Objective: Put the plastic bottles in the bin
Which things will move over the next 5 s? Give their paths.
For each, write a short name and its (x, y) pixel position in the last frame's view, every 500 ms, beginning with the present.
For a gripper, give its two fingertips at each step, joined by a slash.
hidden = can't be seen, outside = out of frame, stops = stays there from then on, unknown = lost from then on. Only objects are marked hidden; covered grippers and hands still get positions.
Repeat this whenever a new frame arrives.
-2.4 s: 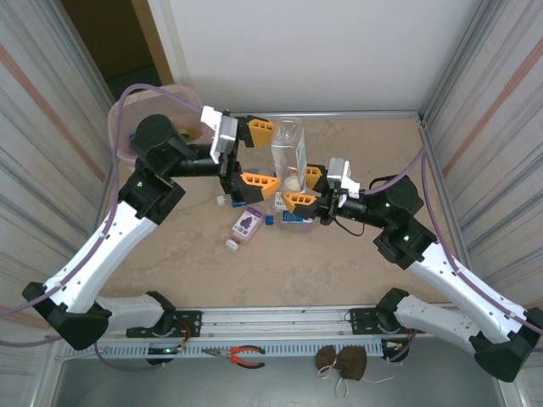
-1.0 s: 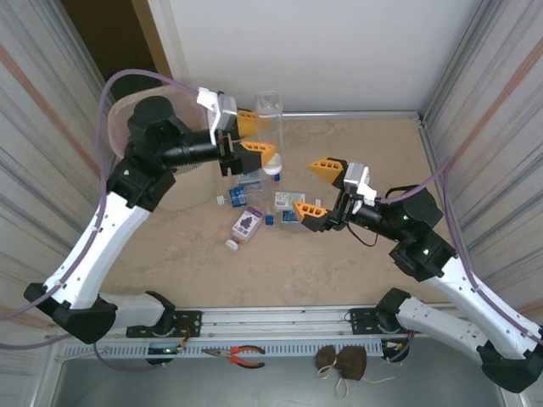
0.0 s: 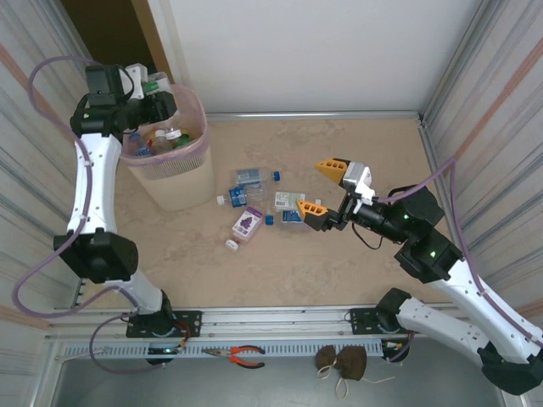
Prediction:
clear square bottle with white cap: (154, 89) (158, 107) (163, 127) (168, 146) (167, 149) stops
robot's left gripper: (155, 108)/(172, 103) (176, 135)/(192, 130) (182, 142)/(197, 139) (162, 145)/(181, 143) (157, 149)/(176, 148) (147, 142)/(173, 141) (155, 141)/(177, 140) (162, 137)/(182, 135) (169, 141)/(187, 138) stops
robot's right gripper: (299, 198)/(316, 167) (299, 199)/(316, 167) (296, 197)/(313, 167) (296, 197)/(313, 166) (296, 197)/(313, 167) (296, 197)/(313, 167) (294, 188)/(314, 162) (291, 198)/(309, 182) (304, 231)/(309, 209) (302, 233)/(305, 214) (299, 238)/(301, 222)

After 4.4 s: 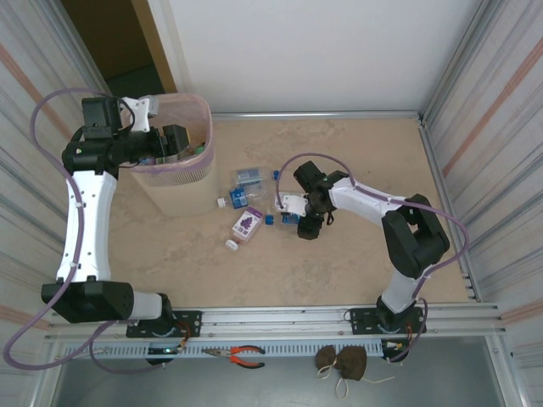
water bottle with blue cap and blue label: (292, 219) (292, 222) (292, 226) (288, 206) (285, 178) (284, 175) (282, 171) (281, 168) (261, 144) (216, 115) (179, 114)
robot's left gripper: (171, 139)/(188, 137) (171, 140)/(188, 137) (171, 140)/(189, 137) (181, 132)/(194, 132) (219, 122)/(229, 139) (263, 135)/(266, 168) (285, 149)/(284, 181) (287, 157)/(285, 179) (279, 146)/(280, 165) (208, 95)/(221, 105) (167, 111)/(181, 110)
robot's right gripper: (303, 232)/(306, 213) (299, 237)/(301, 220) (300, 239)/(302, 227) (295, 228)/(299, 215) (284, 199)/(290, 185) (278, 196)/(282, 178) (275, 193)/(278, 174) (274, 191)/(278, 171) (282, 192)/(292, 161) (294, 191)/(308, 162) (294, 192)/(309, 163)

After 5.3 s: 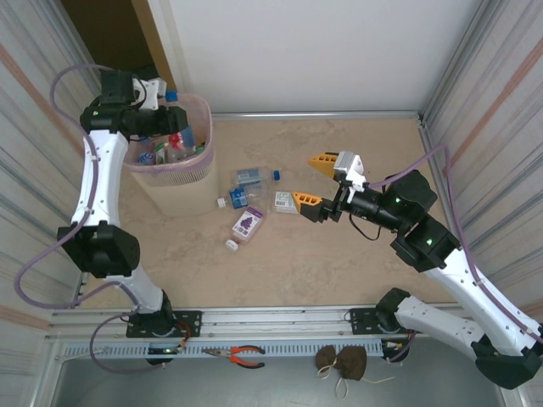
water bottle with blue cap and blue label: (180, 126) (186, 136) (187, 142) stops
robot's left gripper: (174, 123)/(187, 121) (191, 141)/(204, 136) (192, 147)/(209, 141) (177, 129)/(196, 124) (179, 123)/(190, 121) (180, 142)/(189, 139) (170, 132)/(183, 128) stops
robot's right gripper: (294, 191)/(309, 163) (295, 192)/(310, 164) (295, 192)/(310, 164) (293, 192)/(309, 164) (292, 187)/(309, 165) (290, 184)/(308, 164) (302, 165)/(324, 157) (315, 168)/(338, 172) (326, 187)/(342, 205) (316, 193)/(320, 213) (316, 201)/(317, 216)

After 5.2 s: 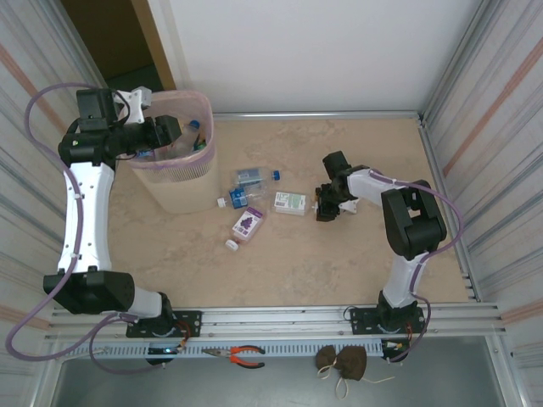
clear bottle with green and white label: (295, 204) (302, 206) (308, 210) (309, 211) (307, 211) (312, 204) (319, 182) (313, 172) (303, 178) (295, 183) (287, 189)
robot's left gripper: (168, 131)/(181, 128) (168, 131)/(180, 127) (170, 132)/(182, 129) (170, 132)/(182, 129) (170, 132)/(182, 129) (171, 130)/(183, 127) (193, 120)/(205, 126) (242, 133)/(249, 155) (285, 166)/(280, 206) (293, 184)/(285, 218) (291, 188)/(285, 215)
robot's right gripper: (316, 203)/(317, 216) (323, 204)/(323, 214) (330, 205)/(332, 220) (328, 204)/(329, 220) (324, 205)/(325, 220) (329, 202)/(330, 212) (334, 158)/(340, 166) (323, 150)/(330, 146) (301, 187)/(304, 170) (296, 195)/(298, 177) (296, 199)/(299, 172)

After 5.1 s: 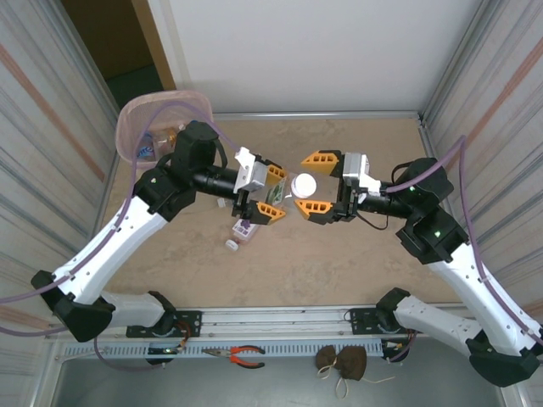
clear bottle with green and white label: (286, 190) (238, 147) (174, 103) (154, 120) (155, 128) (155, 136) (160, 140) (168, 141) (172, 146) (177, 147) (184, 146)
robot's left gripper: (290, 186)/(284, 213) (237, 129)/(249, 150) (164, 110)/(185, 115) (144, 127)/(165, 126) (142, 143)/(163, 141) (143, 145)/(166, 142) (153, 142)/(174, 138) (154, 140)/(179, 134) (159, 129)/(178, 126) (183, 137)/(191, 136) (191, 137)/(201, 136)
robot's right gripper: (297, 199)/(303, 165) (318, 186)/(336, 151) (315, 180)/(335, 148) (316, 179)/(337, 147) (317, 180)/(337, 149) (318, 181)/(339, 151) (319, 182)/(341, 152) stops

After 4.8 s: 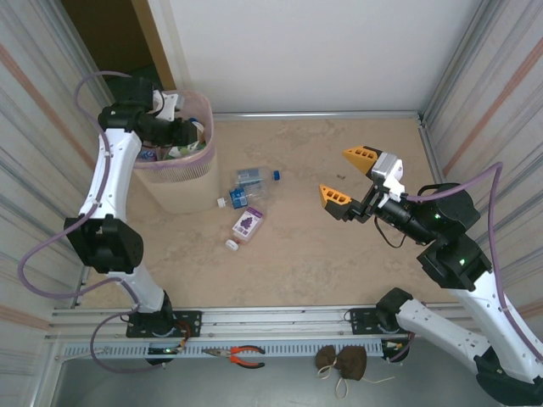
bottle with purple grape label: (245, 227) (245, 227) (245, 227) (245, 227) (245, 227) (245, 227) (244, 227) (240, 212) (227, 167) hidden (169, 124)
robot's left gripper: (189, 138)/(197, 137) (178, 129)/(191, 129) (218, 143)/(231, 151) (244, 192)/(259, 206) (241, 211)/(259, 227) (242, 213)/(261, 226) (245, 216)/(259, 225) (245, 199)/(258, 212) (241, 145)/(250, 167) (199, 104)/(210, 127) (178, 101)/(187, 121)

